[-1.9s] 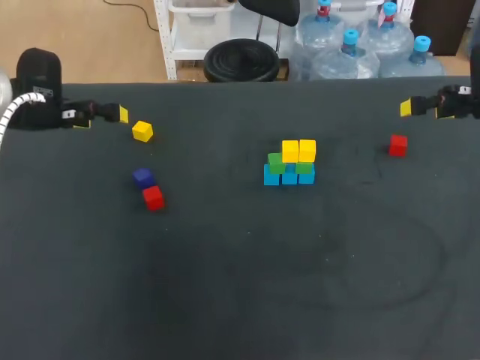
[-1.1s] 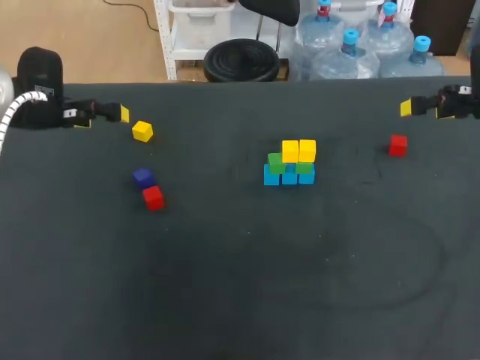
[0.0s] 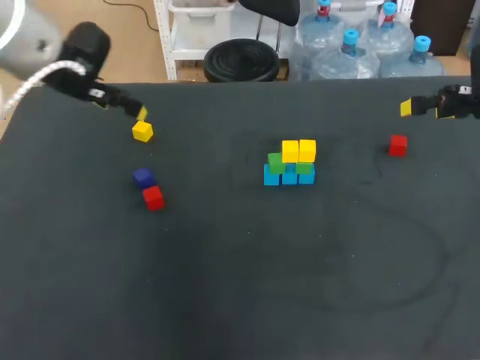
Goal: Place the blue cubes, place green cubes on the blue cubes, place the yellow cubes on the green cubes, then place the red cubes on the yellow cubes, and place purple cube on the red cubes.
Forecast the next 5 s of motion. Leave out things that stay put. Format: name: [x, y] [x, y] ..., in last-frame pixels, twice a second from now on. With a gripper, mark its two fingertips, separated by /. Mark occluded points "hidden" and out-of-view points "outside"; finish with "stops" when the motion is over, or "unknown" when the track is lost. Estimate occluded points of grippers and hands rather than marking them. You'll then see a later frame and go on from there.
yellow cube: [143, 131] [143, 131] [143, 131] [141, 132] [148, 128] [184, 135] [221, 140] [235, 137] [241, 143] [253, 146] [263, 142]
robot's left gripper: [105, 105]/[138, 117] [125, 110]/[157, 122] [130, 121]/[161, 133] [132, 128]/[146, 133] [142, 123]/[151, 129] [170, 118]/[173, 128] [225, 134]/[226, 147] [235, 128]/[236, 140] [244, 129]/[244, 142] [253, 137]/[252, 148] [264, 135]/[265, 145]

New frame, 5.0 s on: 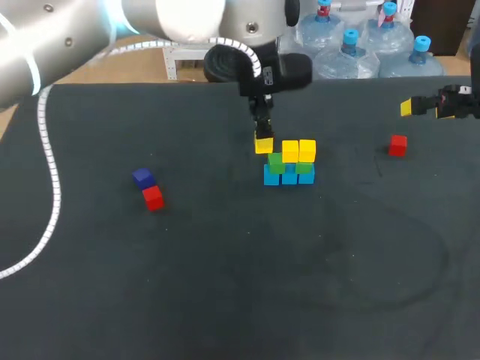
yellow cube: [263, 142] [269, 148] [265, 152] [266, 150] [267, 150] [269, 151] stops
robot's left gripper: [264, 135]/[265, 145] [270, 142]/[271, 152] [266, 145]/[267, 156] [265, 143]/[265, 154] [270, 142]/[270, 153] [272, 142]/[272, 152] [273, 145]/[273, 155] stops

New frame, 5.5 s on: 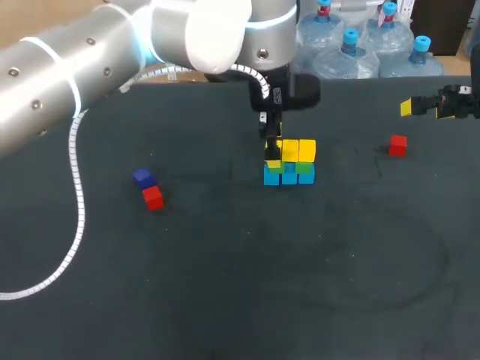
robot's left gripper: [277, 136]/[275, 164] [264, 126]/[264, 156] [258, 128]/[256, 159] [243, 128]/[248, 157] [212, 157]/[225, 187] [209, 164]/[218, 197] [197, 168]/[205, 200] [160, 189]/[172, 223] [157, 189]/[162, 223] [150, 191]/[161, 221] [147, 186]/[158, 217]

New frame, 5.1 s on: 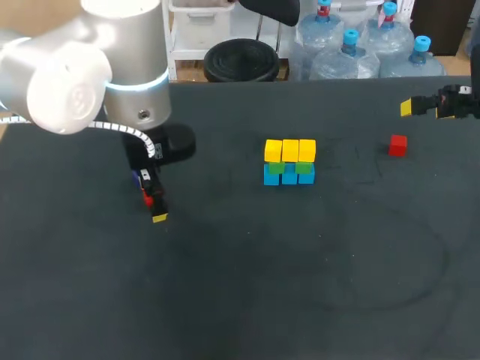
red cube: [153, 198] [161, 201] [169, 204] [200, 190] [240, 157] [271, 144] [278, 141] [282, 139] stops
robot's left gripper: [147, 187]/[158, 218] [147, 191]/[156, 215] [153, 198]/[157, 208] [194, 183]/[194, 192] [237, 145]/[237, 154] [269, 133]/[269, 143] [276, 130]/[275, 141] [280, 129]/[280, 139] stops

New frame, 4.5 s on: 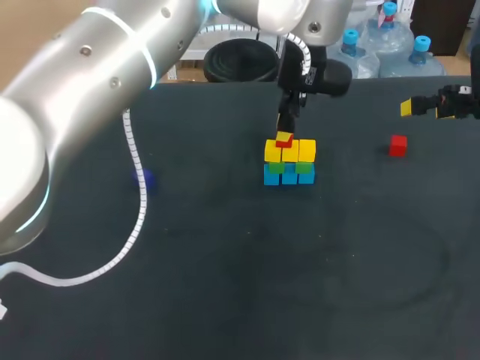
robot's left gripper: [283, 128]/[282, 137] [283, 129]/[283, 138] [281, 129]/[281, 138] [280, 131]/[280, 140] [280, 130]/[280, 141] [282, 119]/[280, 145] [254, 98]/[255, 125] [206, 112]/[211, 139] [172, 140]/[182, 171] [159, 146]/[173, 180] [156, 146]/[170, 179]

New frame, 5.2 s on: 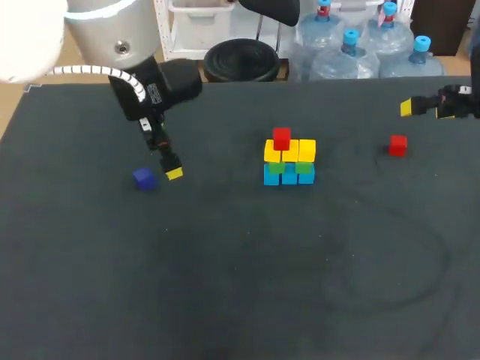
robot's left gripper: [161, 140]/[174, 174] [143, 131]/[160, 169] [133, 136]/[149, 170] [139, 129]/[155, 158] stops
robot's right gripper: [404, 112]/[438, 115] [404, 112]/[438, 115] [404, 112]/[438, 115] [404, 112]/[438, 115] [399, 113]/[432, 110] [390, 122]/[420, 103] [415, 147]/[431, 116] [415, 151]/[417, 121] [402, 152]/[403, 127] [402, 150]/[402, 136] [399, 141]/[400, 133]

